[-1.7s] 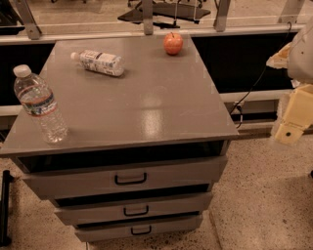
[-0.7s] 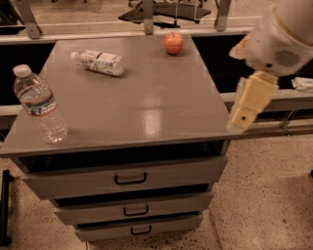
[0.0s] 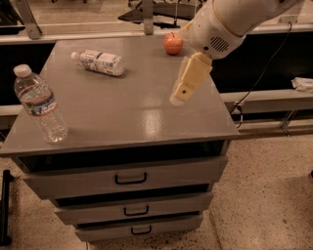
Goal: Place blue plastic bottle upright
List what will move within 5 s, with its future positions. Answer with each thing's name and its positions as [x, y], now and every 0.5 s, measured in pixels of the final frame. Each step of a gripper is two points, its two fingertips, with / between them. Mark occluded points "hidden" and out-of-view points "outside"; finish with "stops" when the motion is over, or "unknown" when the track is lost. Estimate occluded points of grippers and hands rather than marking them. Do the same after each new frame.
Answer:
robot gripper with yellow fingers: [175, 102]/[179, 34] [173, 100]/[179, 32] [152, 89]/[164, 29] [121, 73]/[139, 23] [96, 62]/[118, 20] [78, 56]/[102, 22] [72, 58]/[96, 26] [70, 62]/[92, 32] [71, 70]/[90, 39] [74, 74]/[90, 46] [83, 74]/[92, 57]

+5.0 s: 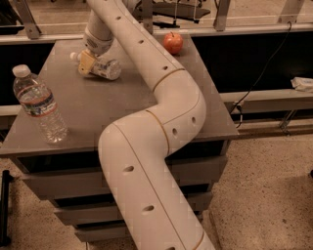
plastic bottle with white and blue label: [97, 66] [108, 48] [118, 30] [130, 14] [143, 9] [154, 18] [145, 21] [133, 20] [129, 22] [130, 23] [133, 25]
robot gripper with yellow fingers: [83, 74]/[92, 57] [93, 54]/[103, 39] [104, 35]/[113, 21] [113, 16]/[124, 5] [122, 5]/[134, 0] [134, 11]/[145, 2] [127, 14]/[139, 3] [116, 15]/[129, 3] [112, 17]/[126, 5] [113, 18]/[127, 6] [117, 21]/[131, 8]

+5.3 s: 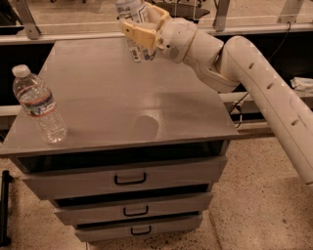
plastic bottle with white and blue label: [135, 27] [152, 36] [166, 46] [177, 57] [184, 66] [190, 73] [193, 79] [196, 82] [197, 85] stops
robot gripper with yellow fingers: [120, 23]/[134, 11] [137, 36]/[152, 21] [153, 48]/[167, 33] [165, 61]/[179, 46] [174, 72]/[187, 57] [179, 79]/[193, 63] [184, 84]/[197, 69] [188, 89]/[200, 72] [186, 96]/[202, 75] [196, 107]/[208, 61] [215, 104]/[226, 48]

